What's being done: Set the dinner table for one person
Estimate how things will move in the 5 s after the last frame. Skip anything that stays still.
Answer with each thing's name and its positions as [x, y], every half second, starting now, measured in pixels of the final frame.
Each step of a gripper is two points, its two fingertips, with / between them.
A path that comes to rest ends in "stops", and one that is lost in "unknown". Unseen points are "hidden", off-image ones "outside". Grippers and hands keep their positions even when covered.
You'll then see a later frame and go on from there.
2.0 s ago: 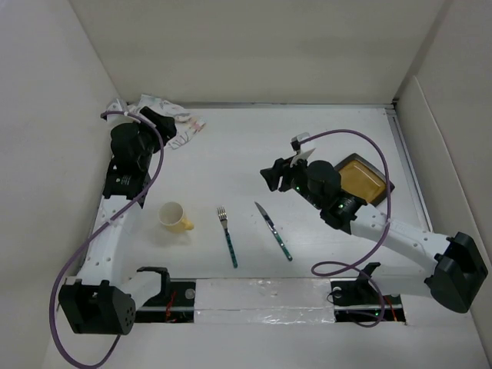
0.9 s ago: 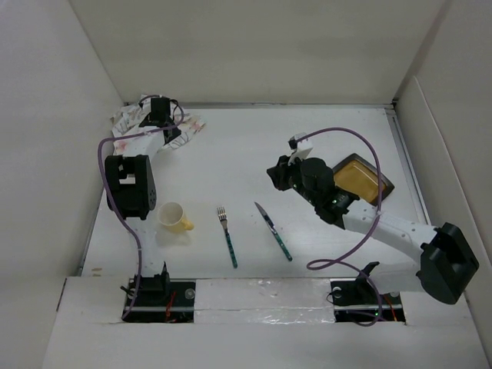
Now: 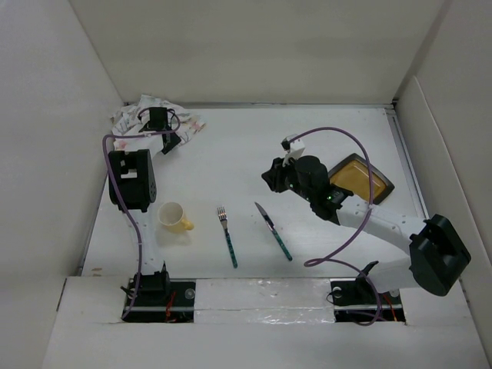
animal-print cloth placemat: [155, 125] [157, 125] [164, 132] [194, 117] [215, 120] [220, 121] [198, 107] [195, 112] [172, 124] [177, 114] [201, 97]
robot's left gripper: [172, 148]/[177, 143] [176, 145]/[177, 144] [196, 109]/[197, 107] [192, 35]/[194, 34] [202, 39]/[203, 38] [202, 40]/[203, 39] [185, 8]/[187, 7] [166, 28]/[167, 27] [120, 56]/[121, 54] [162, 57]/[163, 56] outside
robot's right gripper: [262, 174]/[266, 173] [263, 174]/[266, 172] [260, 175]/[268, 172] [231, 172]/[248, 164] [198, 185]/[218, 174] [194, 189]/[214, 181] [212, 181]/[234, 174] [209, 166]/[229, 160] [196, 179]/[212, 170] [206, 165]/[225, 160] [233, 138]/[253, 136]

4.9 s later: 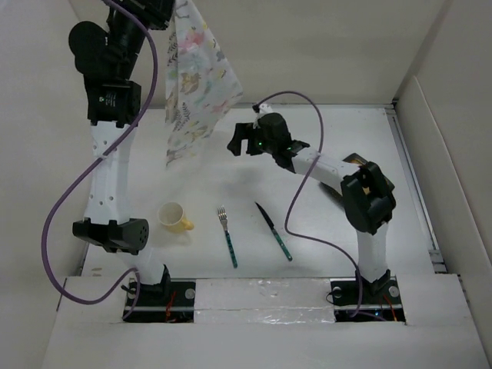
animal-print cloth placemat: [196, 86] [227, 160] [204, 142] [208, 143] [215, 141] [220, 143] [221, 144] [220, 144] [220, 143] [220, 143] [218, 147]
robot's left gripper: outside [172, 53]/[174, 52] [158, 57]/[160, 56] [163, 68]/[164, 67] [162, 78]/[164, 77] [163, 92]/[165, 91] [161, 109]/[162, 108] [160, 109]/[161, 108] [160, 109]/[162, 108] [156, 106]/[158, 105] [155, 104]/[157, 103]
robot's right gripper: [229, 147]/[248, 144] [238, 132]/[256, 130] [258, 167]/[278, 166] [267, 165]/[278, 164] [280, 127]/[282, 127] [281, 152]/[281, 152] [257, 193]/[266, 189] [254, 187]/[260, 184] [260, 181]/[260, 181] [282, 149]/[282, 149] [266, 177]/[277, 174]

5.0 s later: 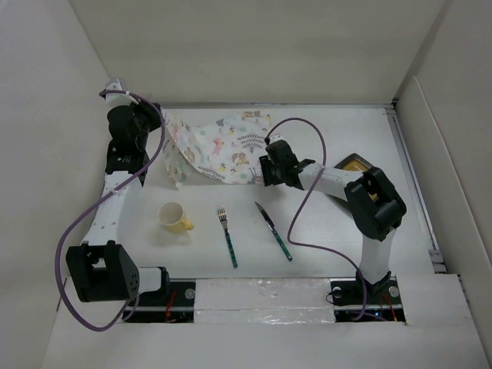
animal-print cloth placemat: [218, 148] [218, 148] [220, 150] [232, 150] [241, 140] [239, 115] [244, 138] [248, 157] [248, 164] stops
robot's left gripper: [155, 104]/[157, 103] [156, 104]/[157, 103] [156, 105]/[157, 104] [138, 86]/[140, 85] [156, 81]/[158, 80] [155, 82]/[157, 81] [169, 155]/[171, 154] [166, 183]/[168, 181] [164, 191]/[165, 190] [161, 196]/[166, 190] [150, 130]/[161, 121]
robot's right gripper: [266, 179]/[277, 176] [264, 180]/[272, 179] [272, 179]/[272, 179] [314, 113]/[314, 113] [317, 87]/[317, 87] [321, 99]/[321, 99] [312, 168]/[312, 168] [323, 188]/[323, 188] [323, 194]/[323, 194] [318, 196]/[326, 198] [337, 168]/[351, 174]

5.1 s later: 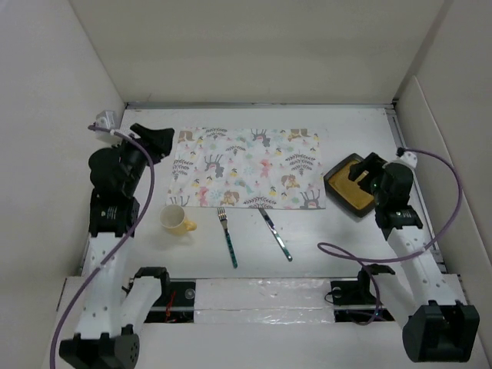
square amber plate with black rim: [357, 184] [357, 184] [358, 182] [364, 169] [332, 156] [252, 158] [245, 156] [245, 161] [245, 167] stops
robot's left gripper: [159, 135]/[171, 129] [182, 176]/[195, 178] [178, 179]/[193, 181] [174, 178]/[188, 179] [171, 178]/[186, 178] [168, 179]/[185, 178] [169, 179]/[185, 178] [169, 179]/[185, 178] [169, 179]/[185, 178] [172, 179]/[182, 178] [175, 179]/[178, 178]
robot's right gripper: [352, 166]/[369, 176] [376, 192]/[387, 207] [371, 194]/[372, 197] [385, 189]/[385, 189] [347, 145]/[347, 145] [271, 150]/[271, 150] [263, 151]/[263, 151] [265, 159]/[265, 159] [266, 162]/[269, 167] [287, 157]/[287, 157] [274, 235]/[285, 231]

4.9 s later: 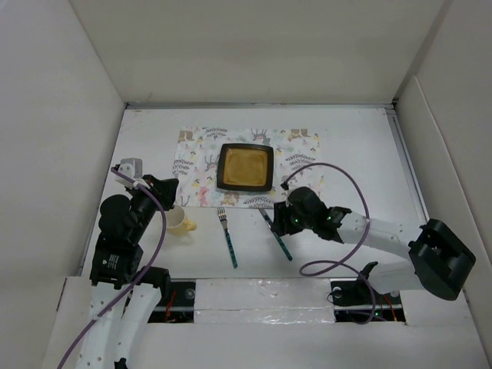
yellow mug: [176, 220] [176, 220] [176, 220] [175, 219] [243, 156] [312, 129] [309, 130] stops
green-handled knife: [274, 231] [274, 231] [274, 231] [274, 231] [274, 231] [274, 231] [274, 231] [274, 231] [274, 231] [274, 231] [262, 245]
robot's left gripper: [175, 179]/[178, 179] [171, 179]/[179, 178] [145, 175]/[162, 170] [125, 178]/[141, 171] [135, 178]/[156, 172] [143, 177]/[164, 172] [143, 175]/[164, 171] [144, 175]/[165, 171] [152, 174]/[157, 173] [148, 174]/[161, 172] [147, 175]/[162, 172]
robot's right gripper: [271, 228]/[282, 225] [256, 235]/[256, 235] [189, 234]/[200, 220] [186, 228]/[186, 227] [224, 172]/[226, 171] [310, 136]/[313, 136] [308, 132]/[311, 133] [303, 136]/[314, 138] [285, 166]/[285, 166] [271, 245]/[283, 239] [267, 249]/[268, 248]

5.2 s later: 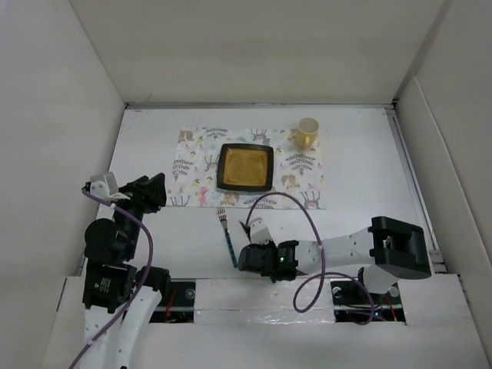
green-handled knife: [257, 251] [261, 188] [289, 159] [288, 165] stops
green-handled fork: [228, 237] [228, 237] [228, 237] [228, 237] [228, 237] [228, 237] [228, 237] [228, 235] [227, 231] [218, 199] [205, 141]
robot's left gripper: [147, 175]/[162, 172] [147, 175]/[162, 172] [148, 175]/[163, 172] [151, 173]/[167, 170] [175, 171]/[187, 168] [210, 166]/[226, 165] [224, 237]/[240, 235] [228, 242]/[238, 240] [228, 239]/[231, 238] [222, 204]/[225, 203] [207, 144]/[210, 144]
robot's right gripper: [263, 263]/[265, 263] [268, 195]/[269, 194] [291, 169]/[292, 169] [288, 173]/[289, 173] [289, 161]/[294, 161] [309, 167]/[316, 167] [317, 166]/[328, 167] stops

